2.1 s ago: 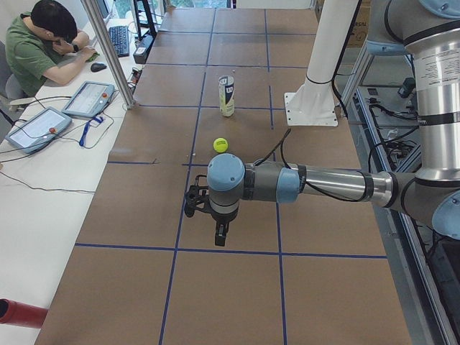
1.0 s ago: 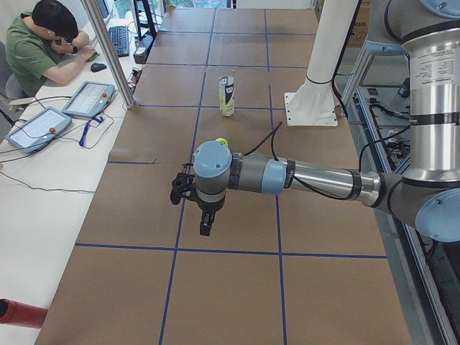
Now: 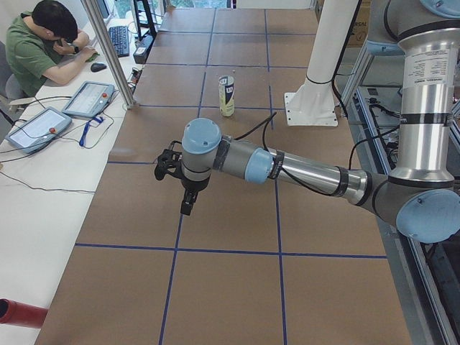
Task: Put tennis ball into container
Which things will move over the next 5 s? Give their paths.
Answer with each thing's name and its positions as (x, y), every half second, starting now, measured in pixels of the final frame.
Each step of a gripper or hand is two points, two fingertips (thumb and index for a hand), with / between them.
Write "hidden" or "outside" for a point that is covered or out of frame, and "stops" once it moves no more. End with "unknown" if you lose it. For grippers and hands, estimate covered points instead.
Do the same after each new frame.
yellow tennis ball: hidden hidden hidden (221, 145) (221, 145) (221, 145) (221, 145) (221, 145) (221, 142) (221, 133) (221, 116)
black robot gripper: (185, 214)/(189, 208) (194, 188)/(197, 183) (203, 162)/(205, 157) (211, 144)/(212, 140) (217, 147)/(218, 142) (220, 150)/(222, 144) (222, 152)/(224, 145) (223, 152)/(224, 146) (223, 149)/(224, 143) (223, 140)/(225, 133) (224, 123)/(225, 117)
hand on the left: (58, 42)/(54, 45) (58, 42)/(54, 45) (57, 42)/(53, 45) (57, 41)/(53, 44) (57, 41)/(53, 44) (58, 41)/(54, 44) (60, 43)/(57, 46) (62, 45)/(59, 48) (65, 45)/(62, 49) (71, 39)/(66, 46) (71, 41)/(66, 48)

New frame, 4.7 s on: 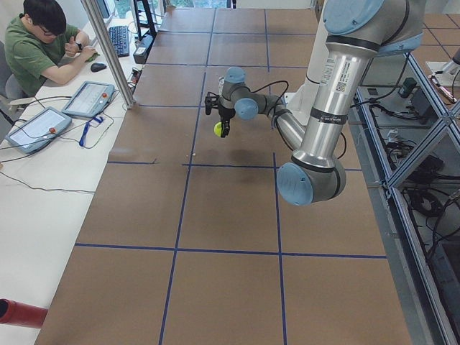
yellow tennis ball: (221, 129) (221, 109) (220, 89) (220, 69) (222, 74) (225, 80) (226, 83) (226, 83) hidden hidden (226, 83)
black robot gripper: (224, 137)/(225, 130) (224, 116)/(225, 110) (224, 96)/(225, 90) (224, 75)/(225, 70) (226, 76)/(227, 71) (229, 77)/(230, 71) (230, 78)/(231, 72) (220, 90)/(221, 84) (196, 117)/(199, 111) (180, 155)/(180, 149) (180, 195)/(177, 189)
hand on the left: (73, 37)/(67, 45) (71, 43)/(65, 49) (69, 48)/(64, 54) (68, 54)/(63, 59) stops

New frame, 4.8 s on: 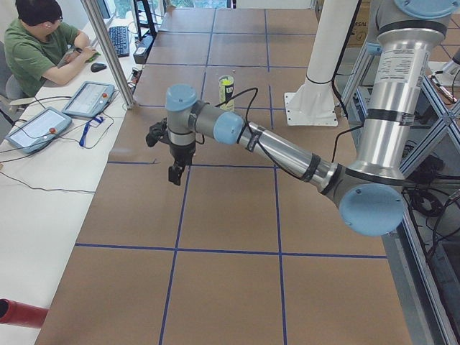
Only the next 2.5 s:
black robot gripper: (176, 185)/(172, 180) (187, 210)/(184, 203) (197, 235)/(197, 227) (208, 260)/(210, 251) (206, 258)/(209, 249) (205, 256)/(208, 247)

